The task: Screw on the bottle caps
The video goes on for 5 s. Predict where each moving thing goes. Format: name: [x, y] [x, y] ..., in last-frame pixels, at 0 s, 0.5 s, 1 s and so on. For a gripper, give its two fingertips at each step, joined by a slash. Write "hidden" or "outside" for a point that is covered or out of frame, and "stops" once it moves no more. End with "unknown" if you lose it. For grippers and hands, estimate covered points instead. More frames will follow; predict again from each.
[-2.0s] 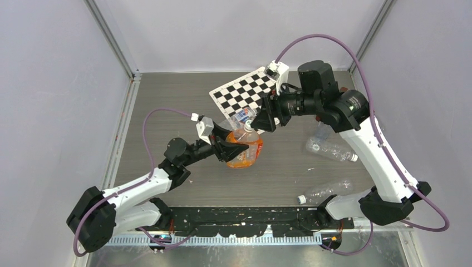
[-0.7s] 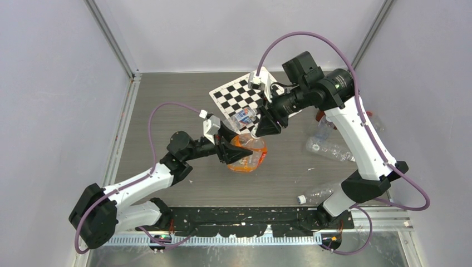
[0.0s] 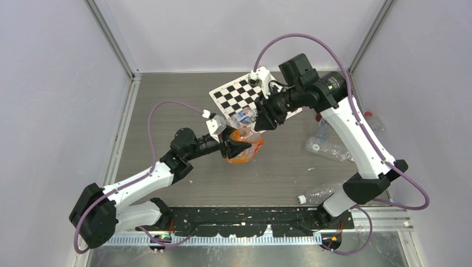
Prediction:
orange-labelled bottle: [244, 145] [241, 135] [232, 134] [223, 147] [225, 155] [228, 163] [229, 165] [230, 164] [231, 159] [235, 149] [237, 147]
robot's left gripper: [247, 133]/[251, 143] [244, 126]/[252, 136] [239, 124]/[248, 133] [229, 137]/[234, 148] [236, 155]/[237, 165] [238, 157]/[238, 167] [239, 158]/[239, 168] [240, 157]/[241, 167] [237, 149]/[241, 160] [238, 137]/[244, 147] [237, 135]/[245, 143]
robot's right gripper: [255, 129]/[258, 124] [257, 125]/[263, 125] [248, 118]/[261, 123] [256, 137]/[266, 121] [260, 154]/[258, 135] [259, 159]/[256, 147] [258, 159]/[256, 149] [257, 157]/[255, 149] [249, 145]/[251, 140] [246, 127]/[258, 123] [246, 126]/[260, 122]

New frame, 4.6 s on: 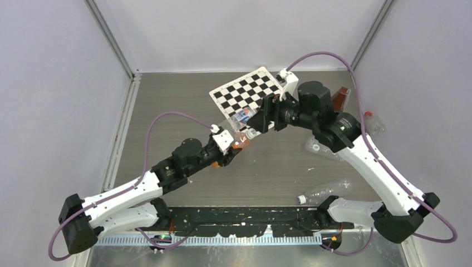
orange-labelled bottle: [232, 147] [239, 147] [242, 147] [252, 143] [272, 138] [289, 134] stops
robot's left gripper: [234, 138]/[241, 148] [239, 133]/[247, 141] [243, 133]/[251, 141] [237, 130]/[253, 146] [219, 136]/[238, 150] [212, 143]/[232, 155] [210, 142]/[230, 154] [196, 140]/[217, 148] [195, 141]/[216, 149] [194, 143]/[215, 151] [197, 146]/[217, 154]
robot's right gripper: [248, 122]/[263, 116] [246, 130]/[259, 127] [249, 128]/[256, 126] [254, 127]/[261, 124] [287, 120]/[295, 119] [290, 123]/[298, 122] [287, 125]/[310, 125] [307, 132]/[331, 140] [318, 135]/[338, 147] [315, 138]/[333, 150] [319, 149]/[336, 160]

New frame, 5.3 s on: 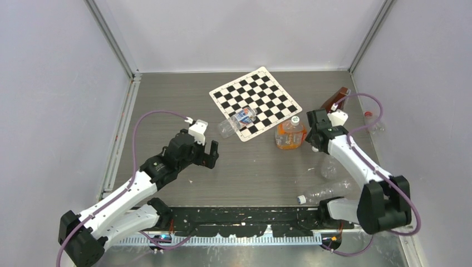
clear bottle with blue label: [237, 122] [237, 122] [237, 122] [237, 122] [237, 122] [237, 122] [237, 122] [237, 122] [237, 122] [235, 125] [221, 146]
white bottle cap: [316, 148] [316, 148] [316, 148] hidden hidden hidden hidden [310, 159] [303, 166] hidden hidden
robot's left gripper: [198, 146]/[218, 154] [196, 145]/[216, 154] [197, 147]/[217, 154] [198, 146]/[218, 154] [198, 147]/[218, 155] [198, 147]/[218, 155] [198, 147]/[218, 155] [203, 140]/[222, 149] [229, 113]/[244, 127] [240, 115]/[247, 123] [224, 126]/[230, 135]
robot's right gripper: [315, 141]/[327, 148] [315, 135]/[324, 143] [316, 134]/[326, 144] [317, 130]/[332, 142] [315, 147]/[324, 157] [313, 145]/[320, 153] [316, 145]/[320, 150] [311, 155]/[315, 160] [303, 161]/[309, 165] [303, 163]/[309, 166] [277, 161]/[284, 161]

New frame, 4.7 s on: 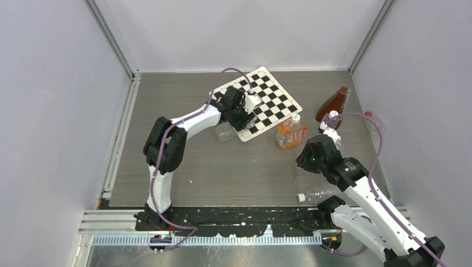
clear bottle with blue label: [235, 126] [210, 161] [202, 171] [202, 173] [202, 173] [202, 173] [203, 171] [214, 163] [223, 160] stops
white bottle cap: hidden hidden [260, 178] [261, 178] [262, 178] [262, 177] [262, 177] [255, 163] [247, 157] [242, 156] [239, 157]
robot's left gripper: [239, 119]/[245, 127] [213, 146]/[220, 155] [205, 162]/[212, 170] [204, 159]/[215, 173] [204, 157]/[216, 173] [204, 160]/[215, 175] [206, 165]/[213, 173] [213, 153]/[218, 163] [223, 154]/[225, 167] stops
robot's right gripper: [298, 161]/[304, 163] [263, 168]/[269, 166] [253, 174]/[260, 172] [252, 177]/[264, 172] [257, 179]/[267, 175] [256, 179]/[265, 176] [258, 178]/[264, 176] [253, 161]/[258, 157] [246, 160]/[249, 153] [242, 161]/[244, 153] [240, 162]/[241, 154]

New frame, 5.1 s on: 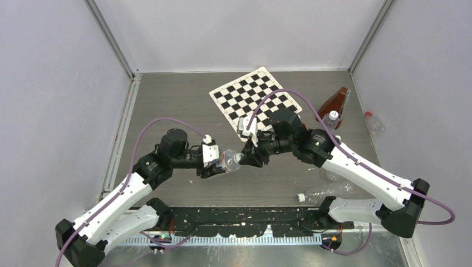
clear bottle with blue label: [223, 163] [225, 165] [228, 160] [232, 155] [231, 155] [231, 164] [236, 171] [236, 171] [236, 160] [235, 156] [234, 160]
white bottle cap: [239, 157] [239, 158] [242, 152] [246, 148] [243, 147] [245, 153] [250, 163] [250, 162] [249, 152] stops
robot's left gripper: [225, 157]/[226, 170] [227, 160]/[229, 172] [230, 155]/[233, 167] [231, 148]/[236, 160] [229, 146]/[236, 157] [231, 159]/[235, 170] [240, 166]/[240, 179] [241, 165]/[241, 178] [236, 151]/[241, 164] [233, 145]/[240, 156] [232, 153]/[236, 165]
robot's right gripper: [240, 162]/[241, 154] [240, 163]/[241, 156] [240, 157]/[245, 152] [242, 149]/[248, 149] [234, 140]/[253, 134] [256, 162]/[261, 139] [253, 169]/[252, 154] [251, 166]/[251, 160] [248, 153]/[252, 149] [242, 140]/[256, 137] [257, 156]/[261, 134]

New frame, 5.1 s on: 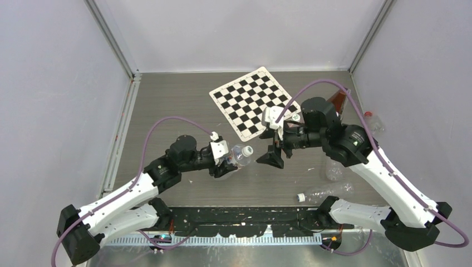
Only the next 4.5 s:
robot's left gripper: [234, 154]/[237, 166] [241, 161]/[242, 174] [241, 161]/[242, 174] [234, 148]/[239, 160] [226, 144]/[233, 155] [236, 156]/[238, 168] [239, 161]/[239, 173] [236, 156]/[238, 169] [229, 141]/[234, 153] [236, 152]/[238, 165]
robot's right gripper: [257, 159]/[260, 137] [254, 164]/[252, 149] [254, 163]/[253, 156] [247, 150]/[253, 149] [246, 142]/[257, 135] [258, 162]/[256, 144] [254, 161]/[252, 152] [250, 155]/[251, 149] [244, 142]/[252, 139] [257, 158]/[255, 141]

